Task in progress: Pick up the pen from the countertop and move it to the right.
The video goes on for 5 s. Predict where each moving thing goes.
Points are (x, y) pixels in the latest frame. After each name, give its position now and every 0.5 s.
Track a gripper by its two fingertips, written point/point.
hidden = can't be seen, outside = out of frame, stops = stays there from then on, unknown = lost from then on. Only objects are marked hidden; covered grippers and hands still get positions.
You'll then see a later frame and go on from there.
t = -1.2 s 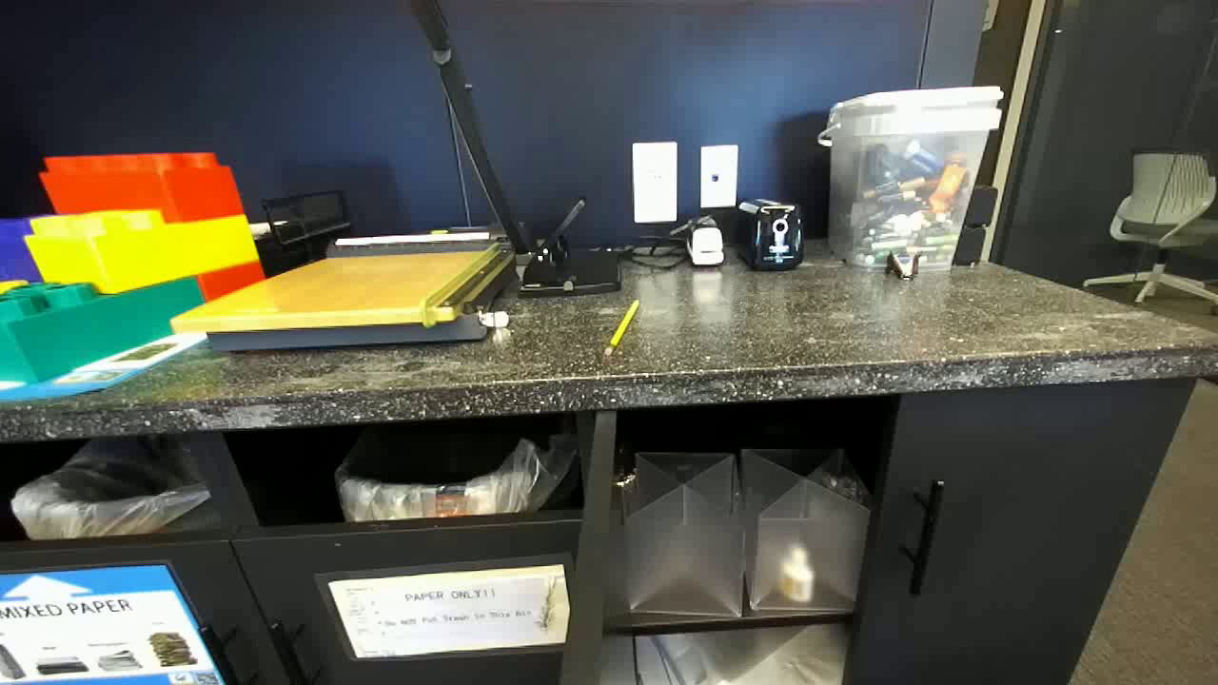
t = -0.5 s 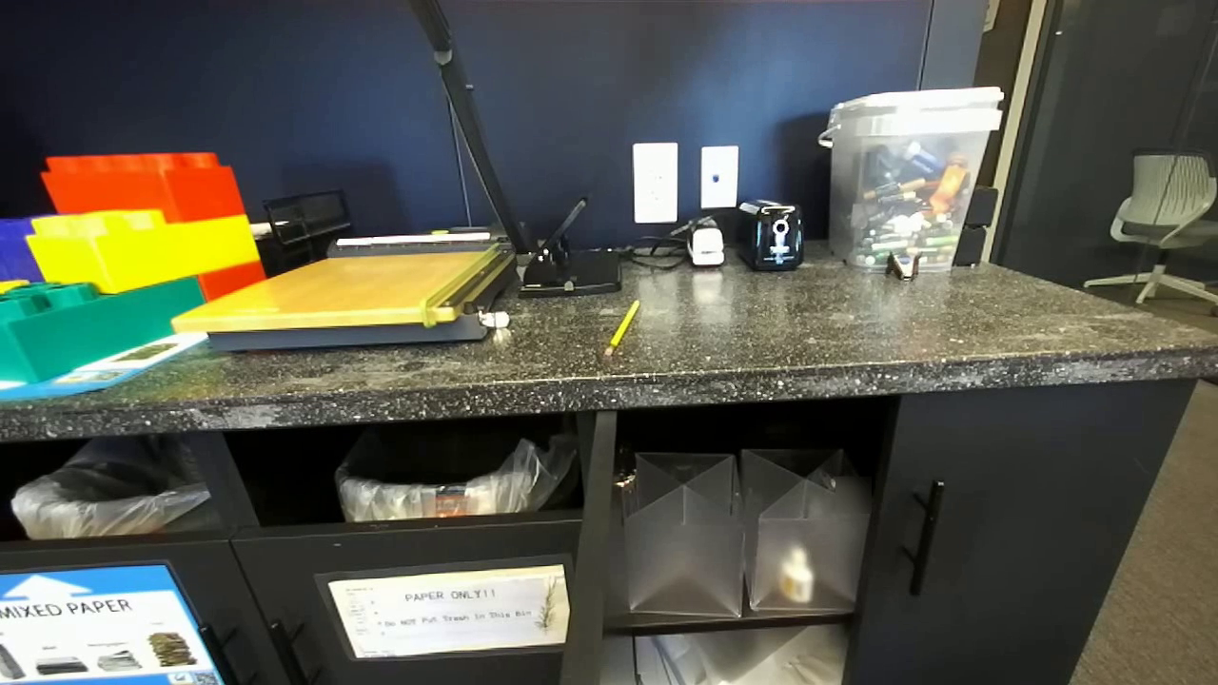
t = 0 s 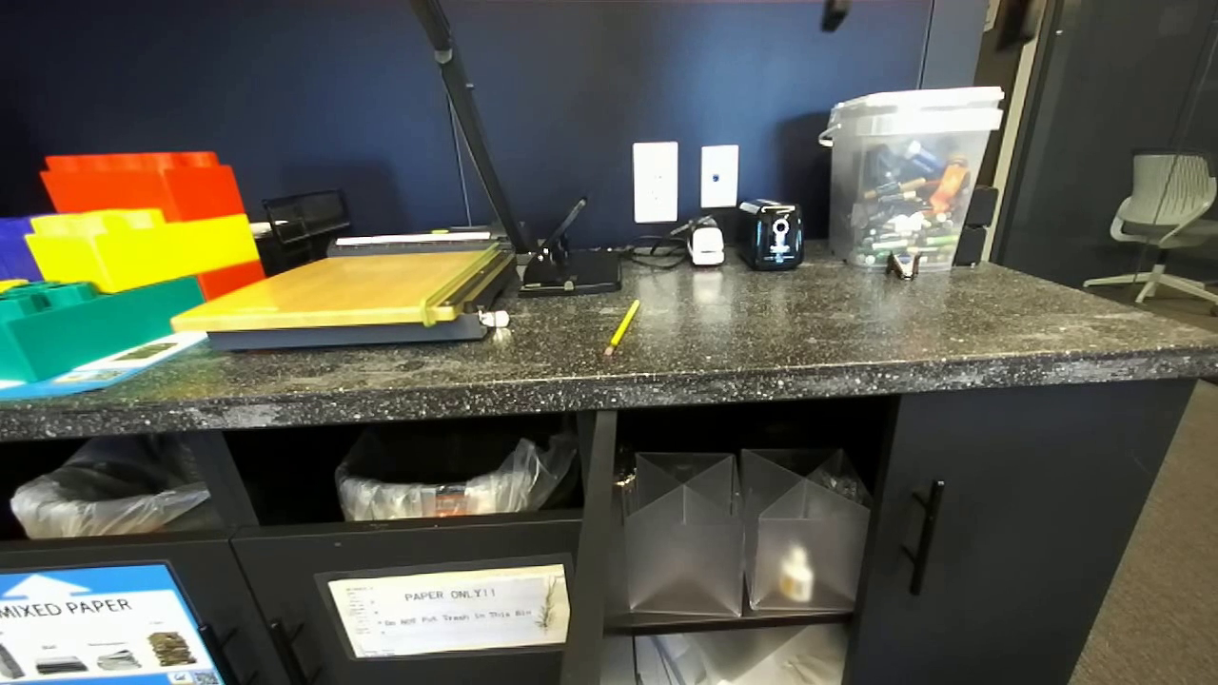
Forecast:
yellow pencil: (622, 327) (622, 327) (622, 327) (626, 327) (643, 327) (638, 323) (692, 258) (841, 236) (944, 268) (984, 291) (1018, 312)
black two-finger gripper: (830, 29)/(1001, 49) (653, 159)/(765, 189) (600, 264)/(689, 286) (599, 313)/(675, 328) (621, 336)/(658, 339) (626, 331)/(642, 331) (688, 262)/(698, 262) (836, 241)/(849, 241) (932, 274)/(954, 276) (963, 298)/(993, 303) (990, 320)/(1028, 327)

